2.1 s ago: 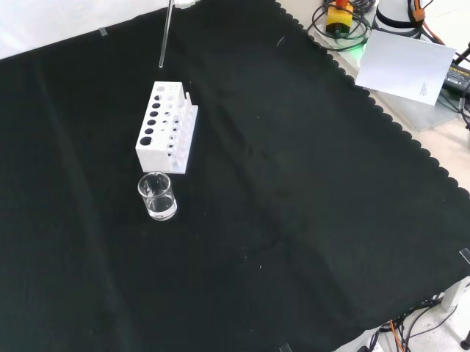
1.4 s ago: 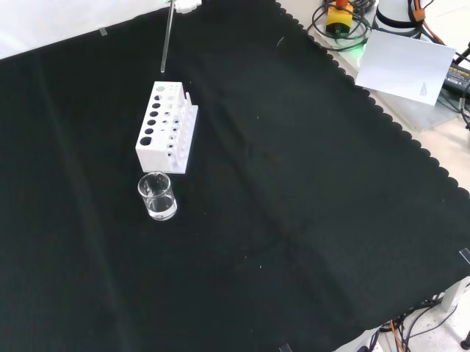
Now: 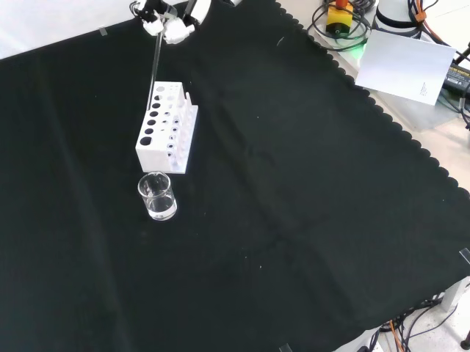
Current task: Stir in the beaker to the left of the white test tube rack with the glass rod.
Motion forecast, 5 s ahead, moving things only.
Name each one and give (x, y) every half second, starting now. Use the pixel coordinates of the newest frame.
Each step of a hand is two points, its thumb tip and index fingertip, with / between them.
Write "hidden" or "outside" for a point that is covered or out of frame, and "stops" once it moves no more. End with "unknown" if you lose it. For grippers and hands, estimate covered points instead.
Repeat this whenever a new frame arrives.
glass rod: (156, 65) (160, 78) (169, 93) (164, 111) (164, 128) (162, 139) (156, 144) (152, 150) (155, 156) (158, 163) (151, 170)
white robot hand: (166, 34)/(158, 29) (170, 47)/(162, 42) (180, 62)/(172, 58) (176, 80)/(166, 77) (175, 98)/(165, 97) (171, 110)/(162, 110) (163, 115)/(155, 115) (157, 122)/(149, 123) (160, 128)/(152, 129) (162, 137)/(154, 139) (155, 145)/(147, 147)

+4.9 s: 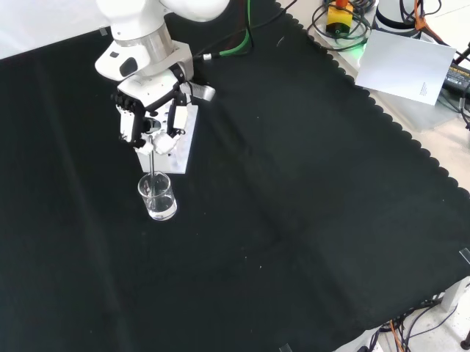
glass rod: (152, 172) (149, 165) (156, 161) (163, 170) (150, 172) (147, 160) (154, 164) (162, 173) (157, 166) (152, 158) (159, 160)
white robot hand: (156, 146)/(148, 148) (152, 139)/(144, 142) (160, 136)/(152, 138) (168, 145)/(160, 148) (155, 146)/(147, 148) (150, 134)/(142, 136) (157, 138)/(149, 141) (167, 148)/(159, 151) (162, 140)/(153, 143) (156, 132)/(148, 134) (164, 134)/(156, 136)

